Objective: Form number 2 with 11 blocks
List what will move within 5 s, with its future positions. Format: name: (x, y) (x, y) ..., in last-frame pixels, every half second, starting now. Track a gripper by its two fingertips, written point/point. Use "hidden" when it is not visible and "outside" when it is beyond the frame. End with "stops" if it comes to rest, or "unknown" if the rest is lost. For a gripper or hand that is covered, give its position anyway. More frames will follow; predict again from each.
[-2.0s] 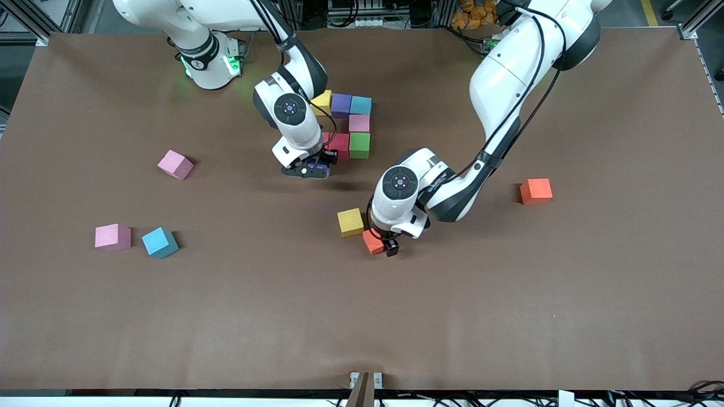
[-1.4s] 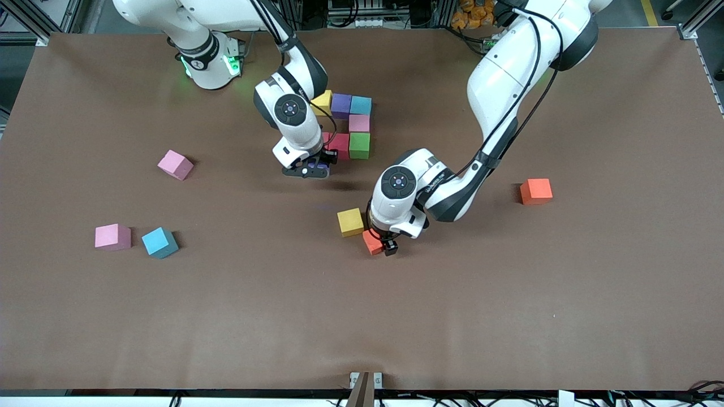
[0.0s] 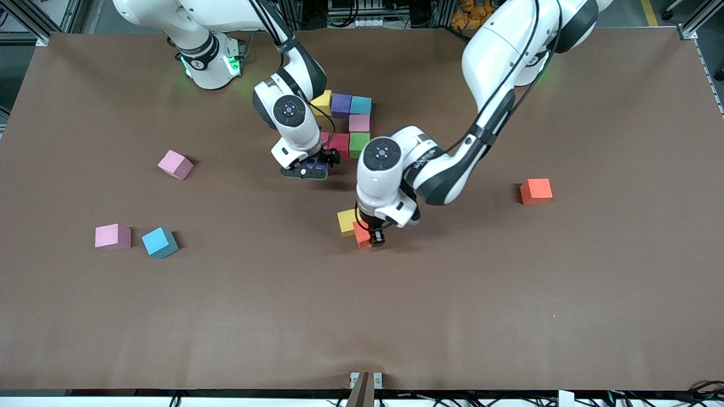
orange block: (365, 234) (350, 220) (338, 206) (333, 200) (333, 204) (350, 213) (372, 223) (406, 232) (417, 233) stops
robot's left gripper: (373, 242)/(369, 225) (352, 225)/(353, 208) (339, 213)/(345, 197) (328, 201)/(342, 190) (329, 209)/(341, 197) (341, 221)/(349, 205) (374, 235)/(378, 216) (420, 250)/(421, 229) (426, 245)/(425, 224) stops
robot's right gripper: (303, 162)/(331, 164) (301, 161)/(329, 163) (265, 154)/(295, 154) (206, 180)/(237, 181) (161, 217)/(191, 220) (144, 233)/(174, 233) (133, 245)/(164, 236) (144, 247)/(174, 235) (140, 248)/(169, 235) (141, 247)/(170, 234) (150, 247)/(174, 235)

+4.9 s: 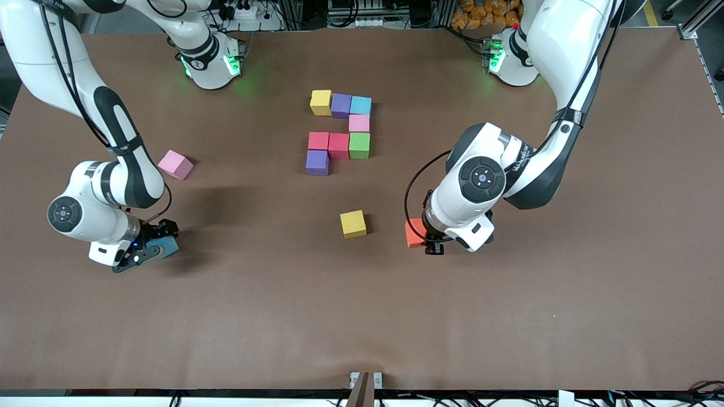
orange block: (417, 233) (421, 235) (432, 242) (449, 250) (461, 244) (452, 234) (426, 222) (423, 221) (420, 219) (413, 216) (412, 216)
light blue block: (159, 242) (164, 246) (208, 237) (280, 204) (303, 191) (311, 188) (315, 185) stops
robot's left gripper: (425, 244)/(424, 223) (428, 246)/(426, 225) (441, 253)/(438, 231) (459, 261)/(456, 240) (473, 258)/(469, 235) (462, 247)/(459, 225) (430, 232)/(430, 211) (430, 233)/(430, 212) (426, 231)/(426, 211) (418, 228)/(418, 207) (418, 229)/(418, 208)
robot's right gripper: (148, 247)/(174, 234) (153, 249)/(171, 243) (200, 237)/(217, 235) (273, 203)/(290, 202) (295, 188)/(312, 188) (303, 186)/(320, 186) (308, 184)/(324, 183) stops

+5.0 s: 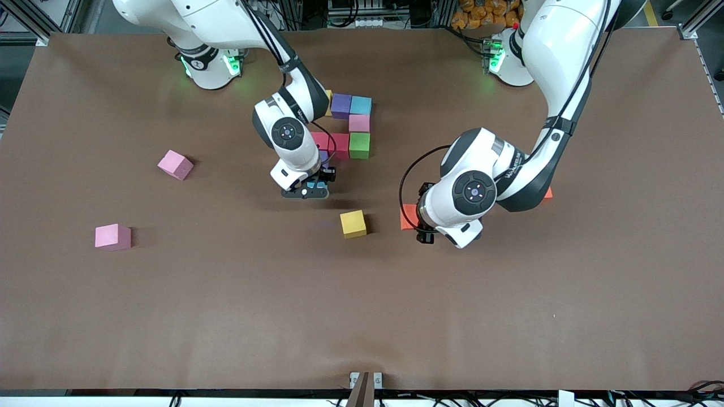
orange block: (412, 216) (408, 215) (404, 213) (397, 208) (381, 199) (371, 194) (362, 191) (352, 188) (341, 185) stops
robot's left gripper: (418, 229)/(418, 208) (414, 227)/(414, 207) (410, 225)/(411, 205) (402, 220)/(403, 200) (388, 211)/(389, 191) (376, 205)/(378, 187) (369, 203)/(372, 184) (356, 196)/(359, 178) (343, 193)/(347, 176) (339, 195)/(342, 179) (336, 195)/(339, 179)
robot's right gripper: (308, 182)/(325, 182) (308, 182)/(325, 182) (303, 181)/(329, 181) (303, 181)/(329, 181) (303, 181)/(330, 181) (301, 181)/(328, 181) (287, 177)/(315, 176) (221, 189)/(254, 187) (156, 218)/(191, 215) (126, 211)/(164, 209) (81, 185)/(122, 186)

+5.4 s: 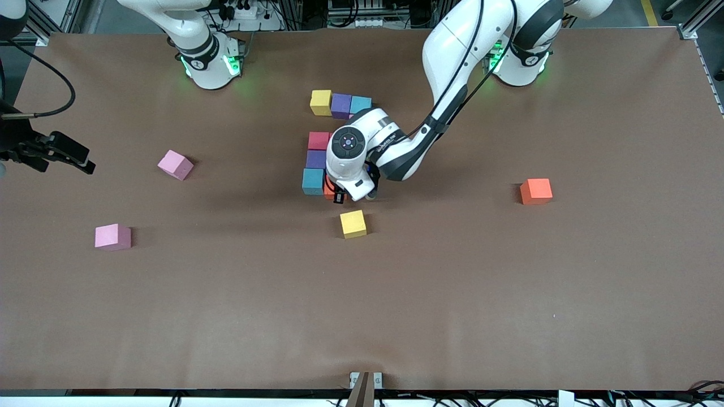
robot's left gripper: (338, 197)/(340, 180) (336, 195)/(338, 179) (335, 194)/(337, 177) (335, 198)/(338, 172) (336, 199)/(340, 172) (347, 211)/(349, 182) (372, 233)/(367, 203) (367, 233)/(361, 205) (365, 232)/(358, 204) stops

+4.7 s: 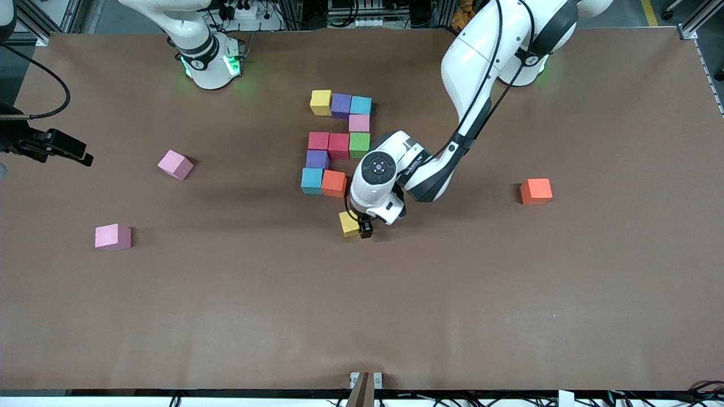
yellow block: (352, 223) (352, 223) (352, 223) (351, 222) (350, 223) (355, 215) (358, 204) (357, 196) (357, 190) stops
robot's left gripper: (361, 231)/(356, 204) (360, 233)/(354, 205) (361, 233)/(354, 205) (359, 229)/(354, 212) (357, 230)/(354, 214) (361, 225)/(361, 208) (363, 214)/(365, 198) (362, 206)/(364, 190) (361, 197)/(364, 182) stops

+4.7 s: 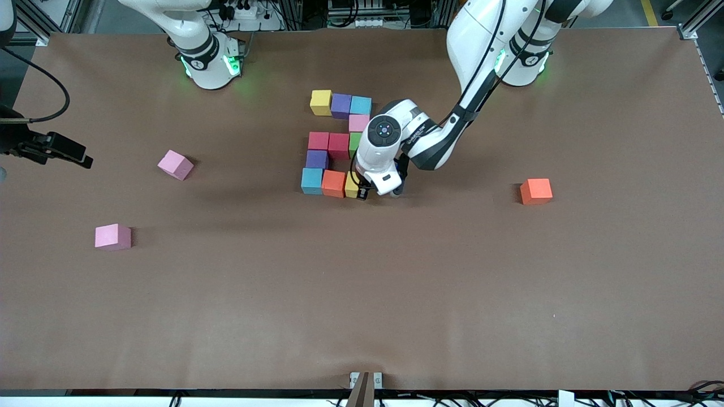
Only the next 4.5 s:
robot's left gripper: (361, 195)/(364, 180) (361, 195)/(364, 180) (361, 195)/(364, 180) (359, 196)/(364, 175) (357, 198)/(362, 172) (366, 200)/(371, 172) (398, 218)/(406, 187) (439, 227)/(454, 196) (495, 210)/(519, 179) (515, 178)/(549, 157)

